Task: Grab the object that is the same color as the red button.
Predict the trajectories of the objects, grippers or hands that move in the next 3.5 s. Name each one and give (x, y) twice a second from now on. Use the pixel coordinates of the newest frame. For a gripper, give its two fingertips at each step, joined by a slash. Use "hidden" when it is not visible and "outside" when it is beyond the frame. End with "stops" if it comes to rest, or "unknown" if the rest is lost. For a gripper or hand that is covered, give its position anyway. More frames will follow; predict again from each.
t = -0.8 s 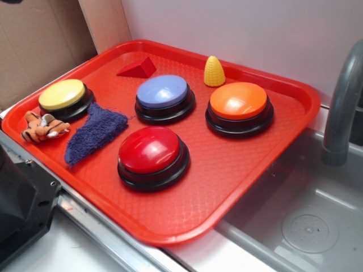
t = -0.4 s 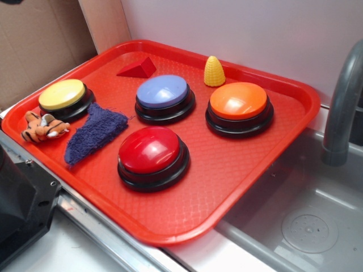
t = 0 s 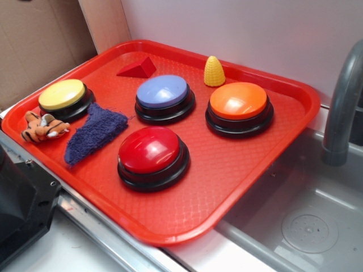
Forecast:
red wedge block: (140, 69) (140, 69) (140, 69) (140, 69) (140, 69) (137, 68) (126, 64) (114, 60)
robot's right gripper: outside outside/(70, 16) (109, 27)/(110, 52) (139, 41)/(137, 67) (135, 54)/(129, 75) (144, 64)/(140, 85) (145, 64)/(144, 81) (117, 62)/(128, 76)

